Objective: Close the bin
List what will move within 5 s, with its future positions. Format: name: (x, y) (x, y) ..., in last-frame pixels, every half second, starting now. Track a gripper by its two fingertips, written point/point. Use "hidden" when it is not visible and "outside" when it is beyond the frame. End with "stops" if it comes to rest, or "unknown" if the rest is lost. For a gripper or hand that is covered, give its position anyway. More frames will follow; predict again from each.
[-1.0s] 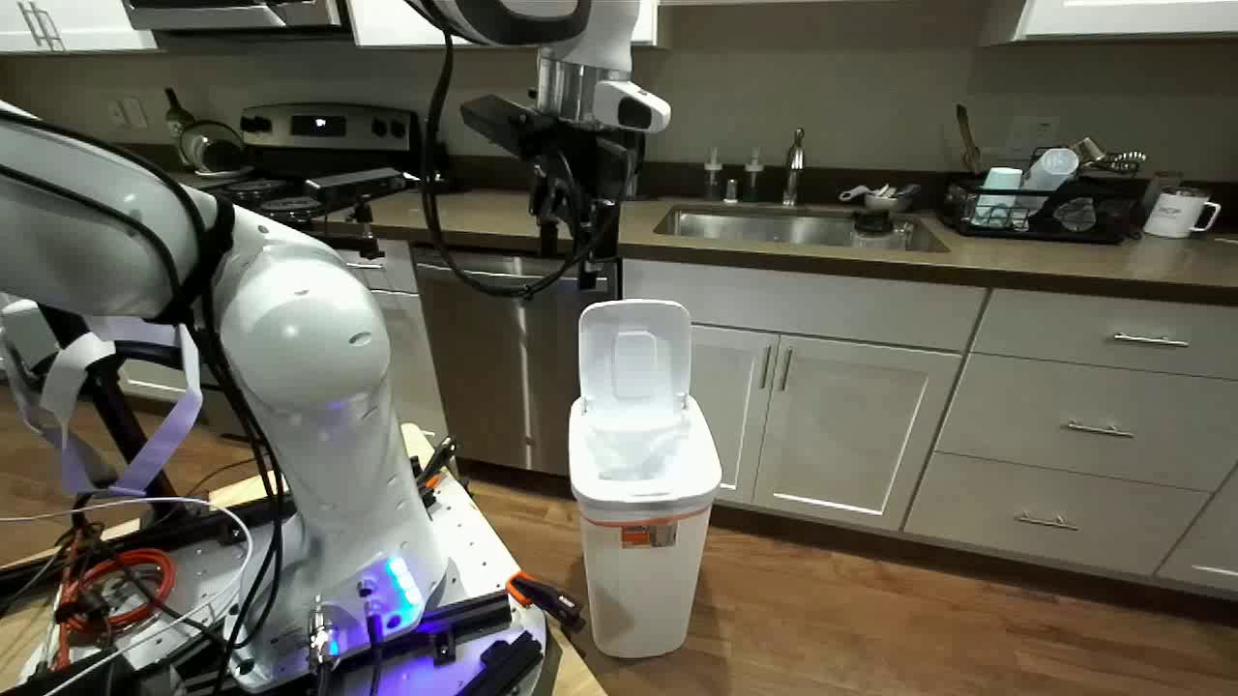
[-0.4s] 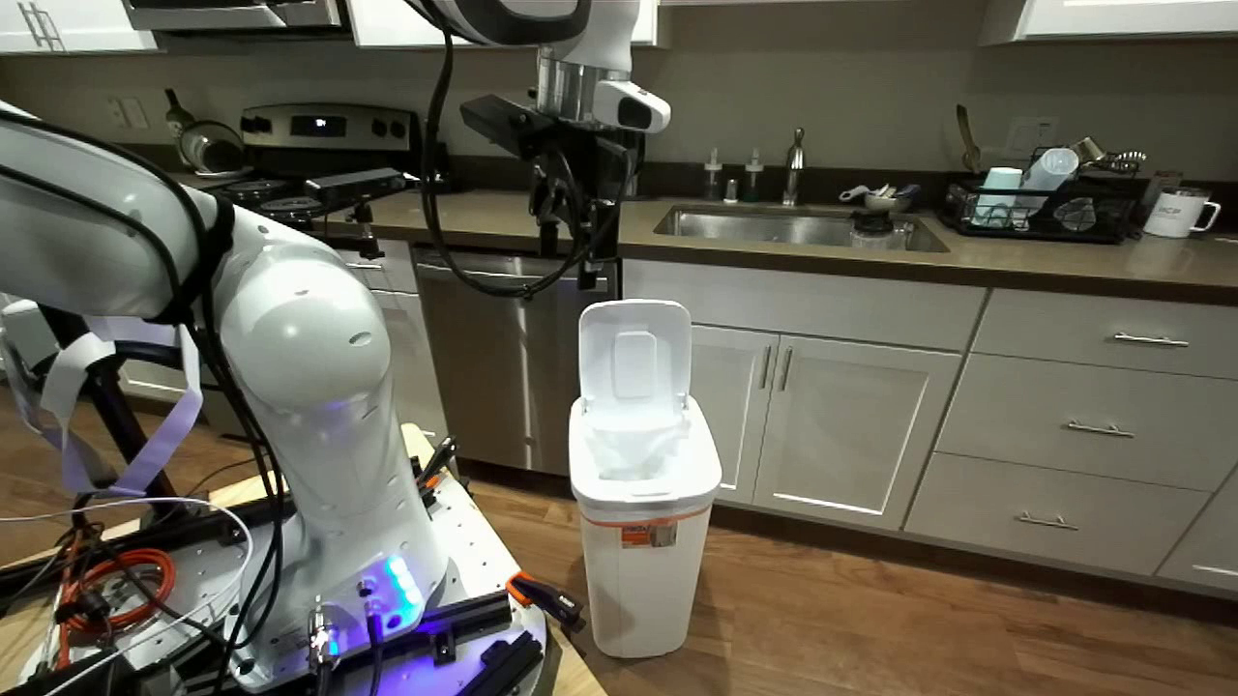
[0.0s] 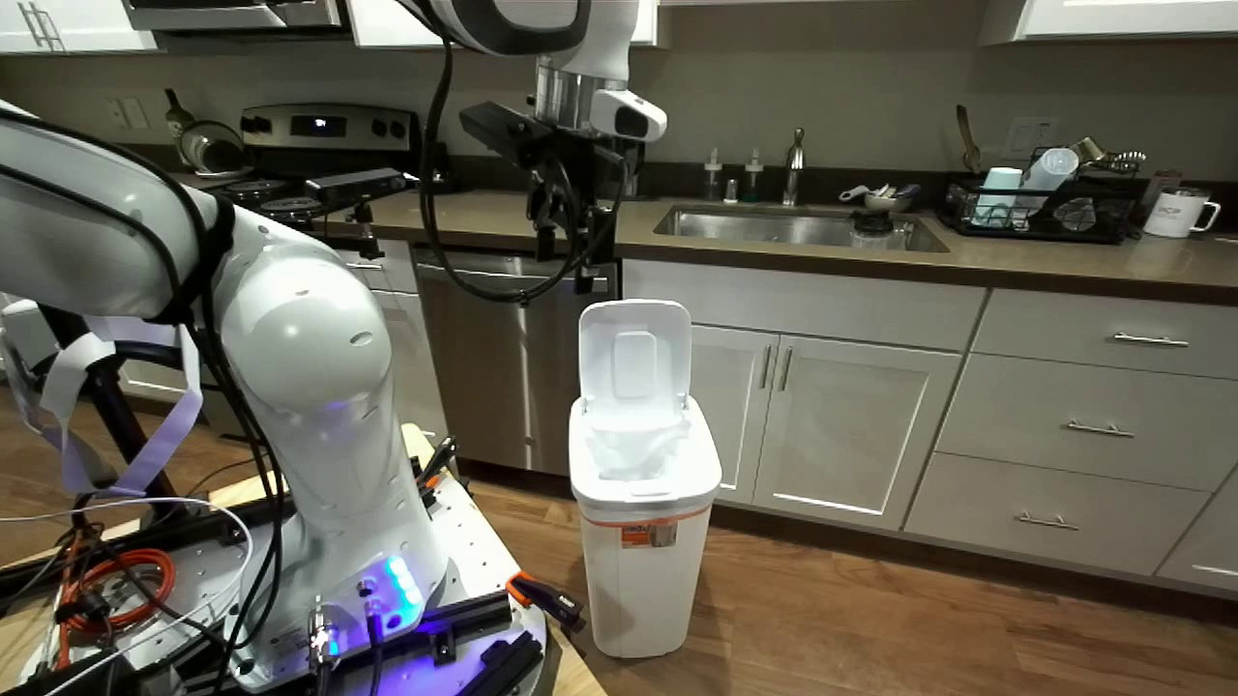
gripper: (581, 293)/(547, 263) (596, 322)/(557, 296) (611, 343)/(570, 319) (631, 326)/(592, 310) (633, 309)/(595, 297) (631, 288)/(594, 279) (633, 306)/(597, 297) (631, 294)/(594, 287) (627, 300)/(602, 296) (630, 333)/(624, 332) (638, 352)/(635, 352)

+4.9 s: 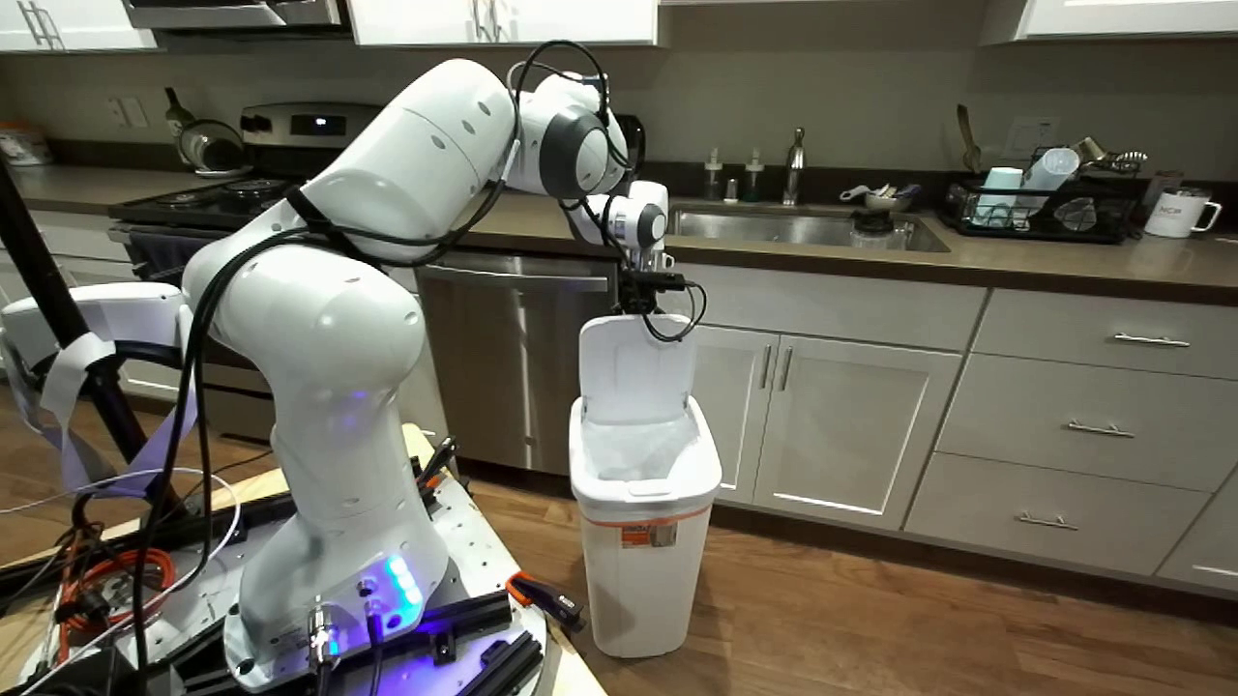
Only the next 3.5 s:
white bin lid: (636, 367) (639, 383) (640, 400) (641, 422) (642, 443) stops
gripper: (635, 348)/(633, 348) (644, 365)/(641, 365) (645, 391)/(642, 391) (645, 418)/(641, 418) (636, 442)/(633, 442) (630, 447)/(627, 447) (624, 435)/(622, 434) (633, 437)/(630, 437)

